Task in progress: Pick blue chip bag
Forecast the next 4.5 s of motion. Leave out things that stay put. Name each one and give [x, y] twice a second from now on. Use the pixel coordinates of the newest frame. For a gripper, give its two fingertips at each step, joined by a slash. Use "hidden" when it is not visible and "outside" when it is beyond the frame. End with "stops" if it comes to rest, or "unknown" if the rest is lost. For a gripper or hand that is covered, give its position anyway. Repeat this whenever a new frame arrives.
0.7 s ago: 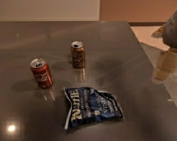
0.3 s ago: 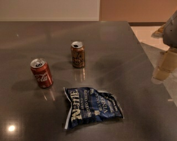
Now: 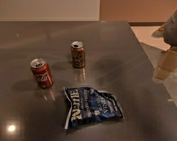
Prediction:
blue chip bag: [93, 107] [93, 107] [93, 107] [93, 107] [93, 107] [93, 107] [93, 107] [94, 104] [95, 100] [97, 89]
robot gripper: [153, 35]/[157, 82] [140, 43]/[149, 88] [127, 54]/[138, 99] [114, 66]/[127, 113] [107, 74]/[119, 118] [103, 79]/[113, 121] [98, 83]/[108, 123] [100, 87]/[105, 112] [101, 90]/[102, 102] [103, 80]/[104, 88]

